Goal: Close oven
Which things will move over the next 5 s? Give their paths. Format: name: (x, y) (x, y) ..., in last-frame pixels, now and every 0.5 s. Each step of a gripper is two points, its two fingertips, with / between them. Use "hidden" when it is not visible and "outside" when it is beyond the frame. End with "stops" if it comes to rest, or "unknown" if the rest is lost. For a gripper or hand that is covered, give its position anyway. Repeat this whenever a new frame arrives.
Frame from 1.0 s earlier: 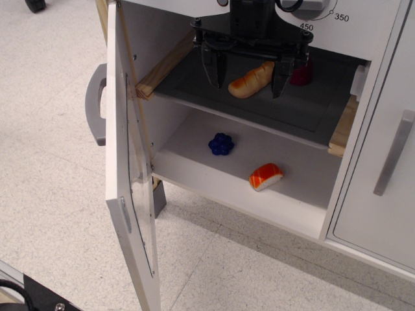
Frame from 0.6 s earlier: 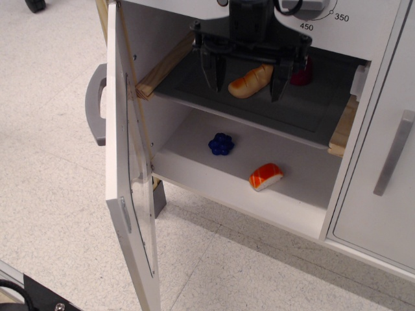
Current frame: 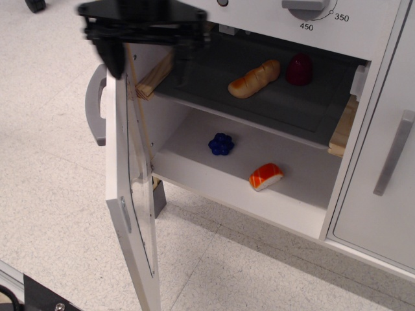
white oven door with window and gray handle: (132, 171) (132, 171) (137, 171) (187, 156) (217, 141) (224, 137) (228, 133) (231, 131) (233, 128) (237, 124) (239, 121)
black robot gripper: (118, 78)/(181, 85) (97, 105)/(159, 104) (109, 124)/(167, 113) (173, 108)/(222, 89) (218, 105)/(266, 81) (225, 124)/(282, 98) (207, 140)/(268, 132) (220, 171)/(278, 179) (248, 154)/(302, 161) (255, 141)/(305, 150) (259, 137)/(308, 146)

